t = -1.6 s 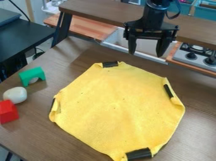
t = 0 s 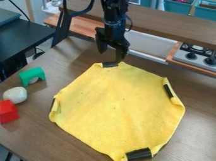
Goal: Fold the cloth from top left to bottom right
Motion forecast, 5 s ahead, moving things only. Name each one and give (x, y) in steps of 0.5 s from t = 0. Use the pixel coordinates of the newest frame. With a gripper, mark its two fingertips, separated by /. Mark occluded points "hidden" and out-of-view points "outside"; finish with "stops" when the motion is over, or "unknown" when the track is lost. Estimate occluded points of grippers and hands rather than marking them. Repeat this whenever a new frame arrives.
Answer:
yellow cloth with black taped corners: (118, 108) (118, 108) (118, 108) (118, 108) (118, 108) (118, 107) (118, 107) (117, 106) (119, 107) (122, 111) (126, 116)
black robot gripper: (101, 53)/(118, 63) (102, 52)/(116, 62) (102, 51)/(115, 62) (101, 53)/(113, 64) (99, 57)/(111, 68) (100, 62)/(109, 71) (106, 66)/(110, 70) (112, 64)/(114, 67) (118, 71)/(121, 75) (127, 89)/(133, 97) (135, 108)/(145, 119)

